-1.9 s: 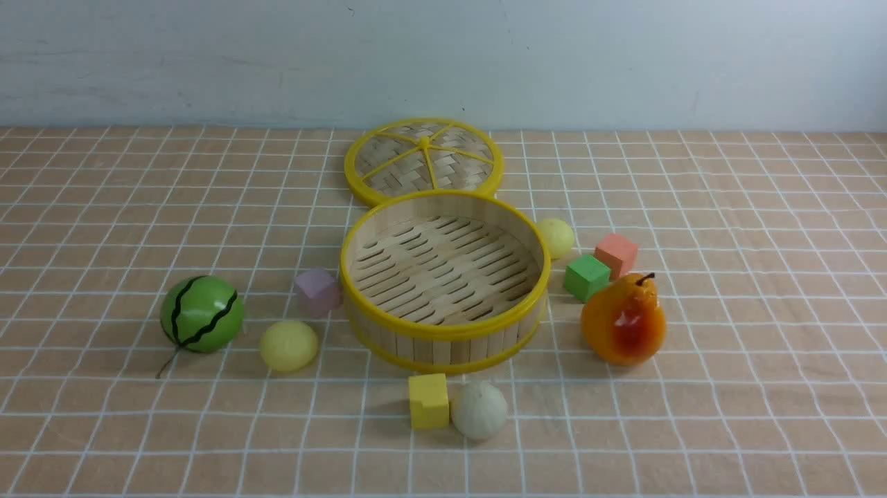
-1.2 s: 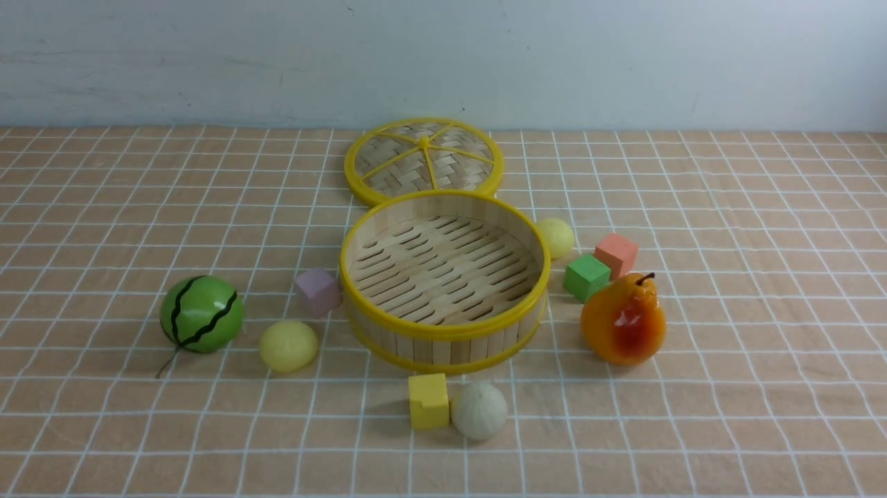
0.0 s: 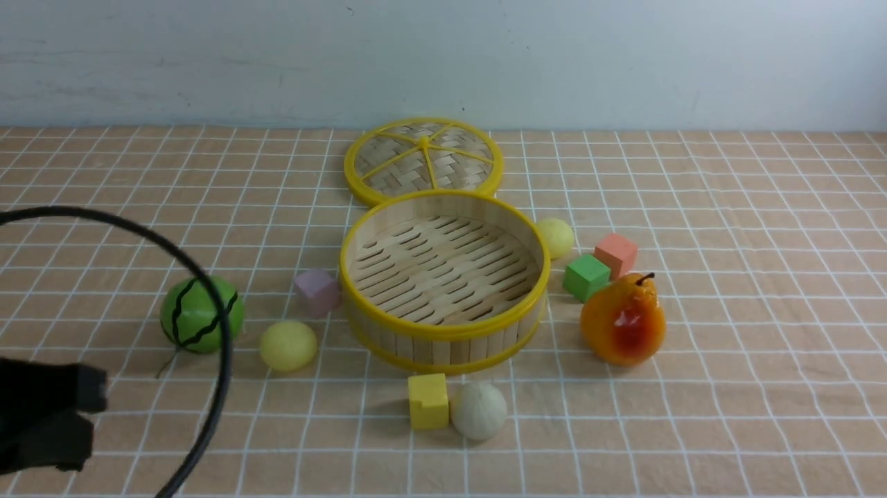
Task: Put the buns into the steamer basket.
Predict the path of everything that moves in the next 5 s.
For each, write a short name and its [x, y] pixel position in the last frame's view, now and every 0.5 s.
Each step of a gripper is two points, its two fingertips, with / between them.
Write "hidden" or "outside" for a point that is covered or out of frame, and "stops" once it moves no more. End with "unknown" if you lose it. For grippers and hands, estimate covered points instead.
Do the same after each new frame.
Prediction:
yellow bun: [288, 346] [288, 346] [288, 346] [288, 344] [286, 344] [405, 259] [413, 285] stops
robot's left gripper: [72, 444]/[72, 444] [278, 356]/[278, 356] [278, 317]/[305, 321] [279, 327]/[305, 334] [290, 332]/[290, 332] [394, 242]/[394, 242] [398, 270]/[430, 281] [342, 166]/[342, 166] [136, 386]/[136, 386] [112, 478]/[112, 478] [116, 488]/[116, 488]
robot's right gripper: outside outside outside outside outside outside outside outside outside outside [757, 407]/[759, 407]

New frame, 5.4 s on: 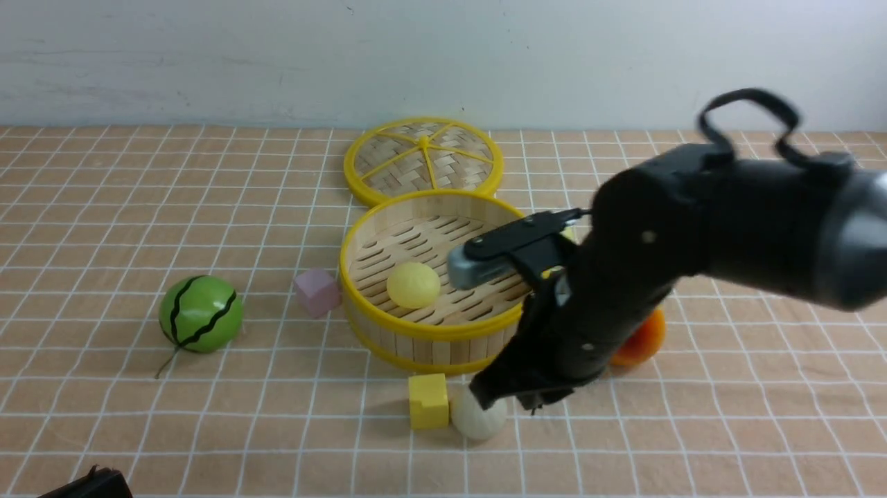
white bun: [480, 411] [480, 411] [481, 412] [472, 290] [483, 288] stops
yellow bun: [553, 238] hidden hidden [553, 238] [553, 238] [553, 238] [553, 238] [553, 238] [554, 239] [566, 190] [528, 202]
robot's right gripper: [525, 394]/[531, 391] [462, 390]/[492, 375] [467, 397]/[481, 389] [466, 265]/[468, 264] [477, 282]/[496, 277] [545, 198]/[589, 187] [554, 205]/[587, 201] [539, 220]/[569, 217] [546, 228]/[558, 226] [563, 210]/[564, 210] [502, 170]/[503, 170]

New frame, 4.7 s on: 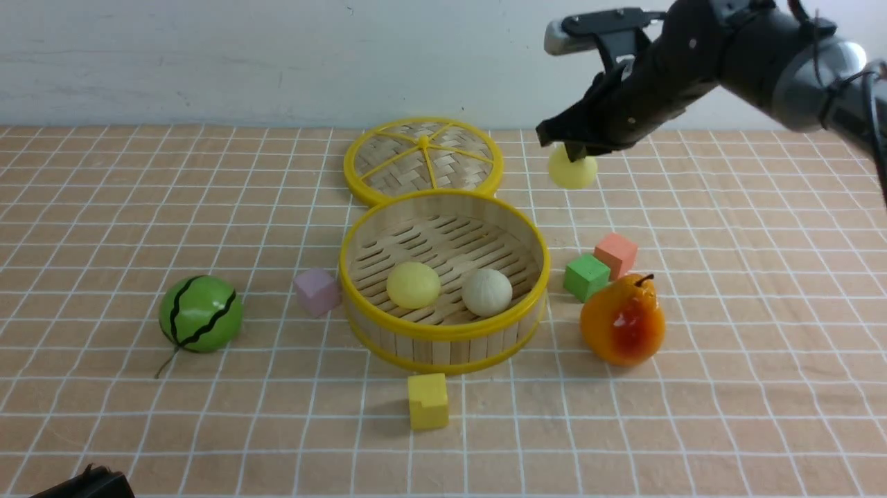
yellow bun: [572, 166] [498, 225] [468, 249] stops
robot's left gripper: [110, 486]/[122, 491] [110, 486]/[123, 491] [110, 486]/[123, 491] [110, 486]/[123, 491] [110, 486]/[123, 491] [109, 486]/[123, 491] [109, 485]/[124, 492] [108, 485]/[125, 492] [21, 432]/[33, 433] outside outside
robot's right gripper: [572, 152]/[573, 151] [473, 210]/[477, 209] [468, 200]/[504, 193] [710, 197]/[710, 197] outside outside outside stops

